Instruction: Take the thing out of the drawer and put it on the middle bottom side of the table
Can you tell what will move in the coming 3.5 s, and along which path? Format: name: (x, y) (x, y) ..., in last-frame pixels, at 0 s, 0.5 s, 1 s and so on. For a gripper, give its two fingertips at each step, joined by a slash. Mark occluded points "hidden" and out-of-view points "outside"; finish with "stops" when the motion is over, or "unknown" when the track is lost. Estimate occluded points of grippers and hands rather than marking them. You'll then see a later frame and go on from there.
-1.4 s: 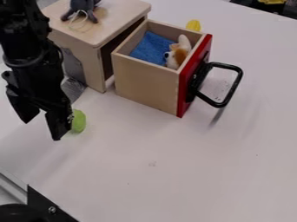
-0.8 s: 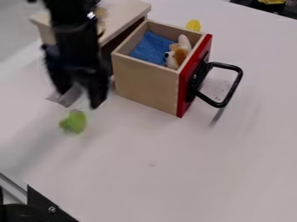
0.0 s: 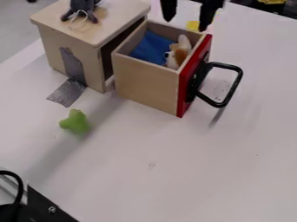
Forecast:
white and brown plush dog: (178, 54) (178, 54) (176, 57) (175, 58) (166, 65) (163, 63) (147, 59) (125, 91)
wooden drawer with red front: (165, 69) (165, 69) (165, 69) (165, 69) (156, 73) (154, 74) stops
blue cloth: (154, 51) (154, 51) (154, 51) (154, 51) (146, 56) stops
black robot gripper: (168, 21)/(201, 31) (167, 32)/(200, 42) (157, 45)/(189, 54) (158, 51)/(188, 57) (165, 57)/(174, 60) (165, 51)/(174, 53) (149, 46)/(159, 48) (127, 78)/(138, 81)

